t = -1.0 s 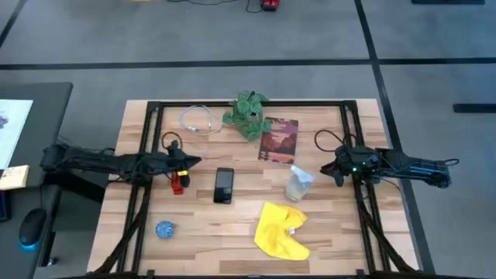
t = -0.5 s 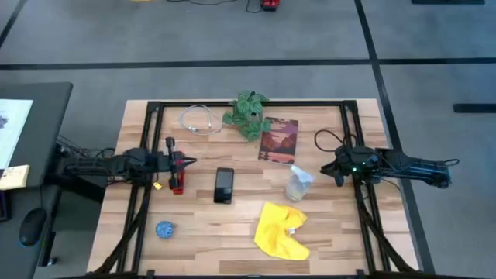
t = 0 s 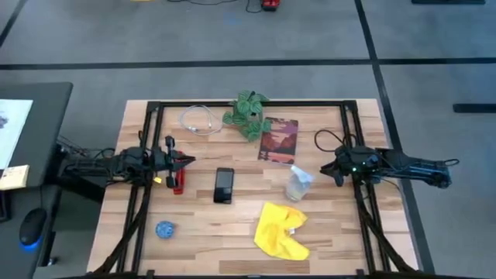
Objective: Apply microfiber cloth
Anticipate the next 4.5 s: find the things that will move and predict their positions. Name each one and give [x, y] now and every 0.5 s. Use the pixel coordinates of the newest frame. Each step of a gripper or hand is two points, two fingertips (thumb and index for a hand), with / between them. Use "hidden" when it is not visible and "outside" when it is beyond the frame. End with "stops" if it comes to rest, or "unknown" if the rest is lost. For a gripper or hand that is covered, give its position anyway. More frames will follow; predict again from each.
right gripper: [320, 171]/[322, 168] [317, 166]/[318, 162] [313, 161]/[314, 157] [310, 157]/[310, 151] stops
human hand: outside outside outside outside outside outside [2, 239]/[22, 212] [5, 235]/[24, 213] [8, 232]/[26, 213] [11, 229]/[27, 213]

